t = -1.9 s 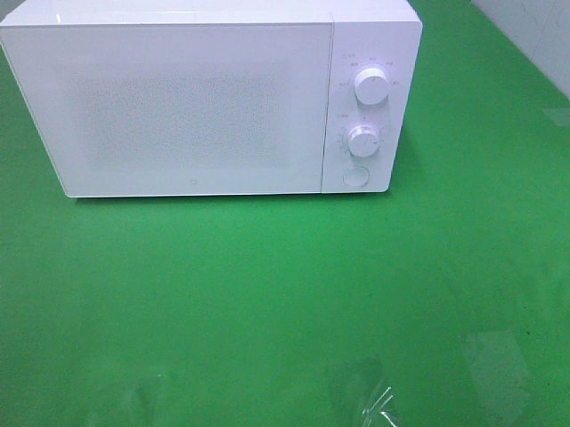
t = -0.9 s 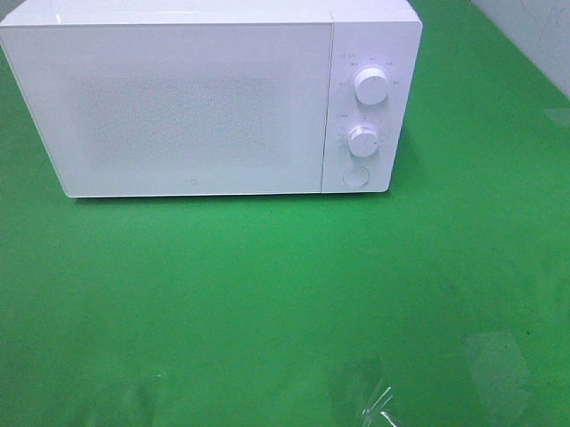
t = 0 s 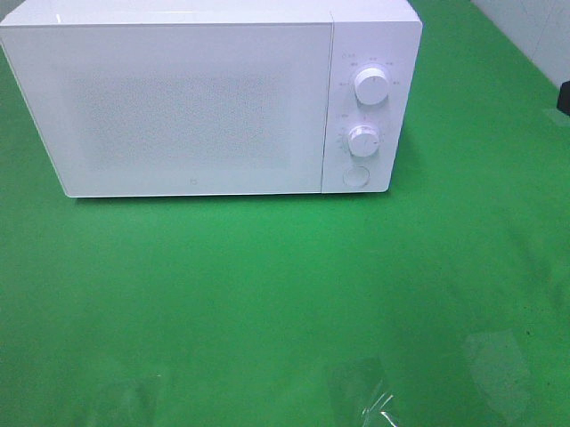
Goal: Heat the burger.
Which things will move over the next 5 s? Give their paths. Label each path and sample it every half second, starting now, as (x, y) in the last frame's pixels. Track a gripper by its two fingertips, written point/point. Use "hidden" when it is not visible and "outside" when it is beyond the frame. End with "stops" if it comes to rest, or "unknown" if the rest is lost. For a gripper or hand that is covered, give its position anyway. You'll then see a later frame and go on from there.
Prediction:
right gripper: (563, 85)/(568, 85) (540, 97)/(547, 97) (509, 137)/(516, 137) (436, 160)/(443, 160) (368, 160)/(375, 160) (355, 149)/(362, 150) (372, 152)/(374, 158) (370, 189)/(371, 196) (367, 218)/(368, 224) (364, 196)/(365, 202) (357, 181)/(358, 187)

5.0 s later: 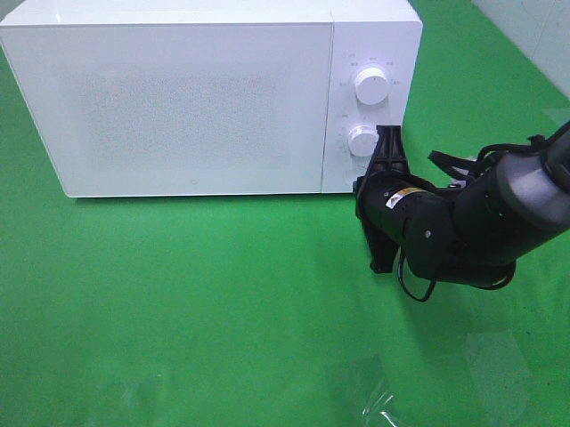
white microwave door: (174, 109) (174, 109) (174, 109) (174, 109) (145, 155) (110, 190) (91, 202) stops
right gripper: (357, 181)/(358, 187) (356, 172)/(357, 178) (354, 172)/(355, 178) (352, 173)/(353, 179) (351, 173)/(352, 179) (351, 173)/(352, 179) (357, 177)/(358, 184) (352, 186)/(354, 192) (346, 206)/(350, 211) (361, 234)/(365, 239) (389, 238)/(395, 241)

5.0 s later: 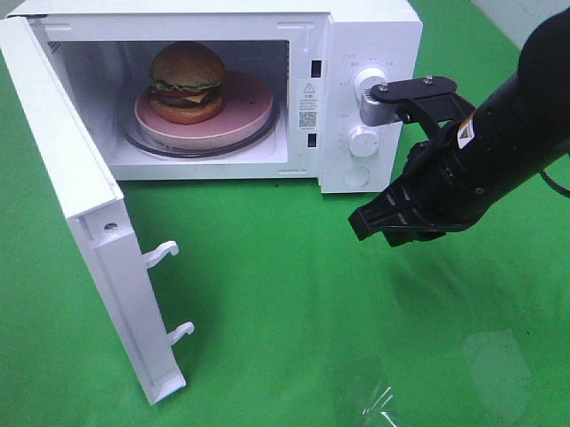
pink plate: (204, 109) (204, 109) (204, 109) (204, 109) (204, 109) (204, 109) (204, 109) (204, 109) (204, 109) (210, 113) (216, 117)
burger: (187, 83) (187, 83) (187, 83) (187, 83) (187, 83) (187, 83) (187, 83) (187, 83) (187, 83) (194, 87) (200, 91)
right gripper: (389, 238)/(395, 241) (390, 223)/(397, 231) (390, 209)/(400, 220) (354, 188)/(362, 208) (297, 162)/(307, 192) (258, 148)/(268, 182) (227, 142)/(238, 178) (208, 135)/(216, 170) (207, 135)/(216, 171) (210, 139)/(215, 162) (213, 142)/(216, 156)

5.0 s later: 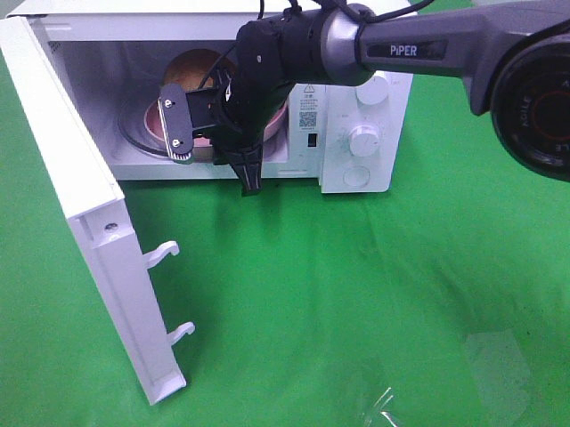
pink plate: (216, 117) (213, 123) (207, 126) (209, 143) (227, 161) (257, 166) (311, 181) (377, 207) (473, 225) (555, 226) (568, 196)
burger: (200, 91) (193, 98) (187, 99) (188, 115) (204, 133) (234, 133) (284, 142) (346, 160) (440, 174) (532, 177) hidden
right gripper: (213, 142)/(216, 156) (223, 151)/(226, 163) (231, 156)/(235, 168) (243, 175)/(246, 187) (266, 196)/(270, 207) (301, 204)/(305, 216) (356, 227)/(361, 241) (421, 266)/(429, 282) (504, 289)/(511, 308) outside outside

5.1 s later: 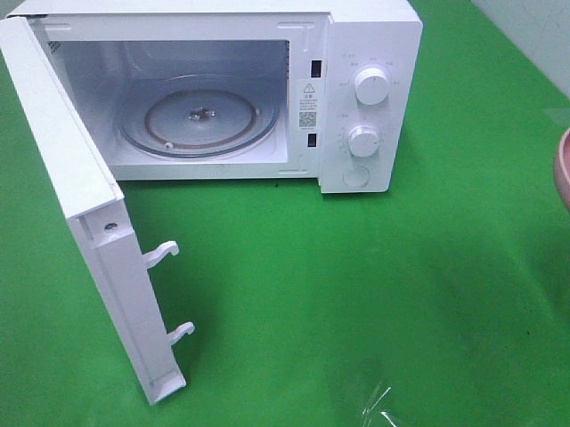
pink plate: (568, 189) hidden hidden hidden hidden hidden hidden hidden hidden (568, 307) (568, 307)
right gripper: outside outside outside (568, 342)/(568, 365) (563, 329)/(562, 356) (557, 316)/(554, 347) (548, 311)/(545, 351) (508, 285)/(501, 336) outside outside outside

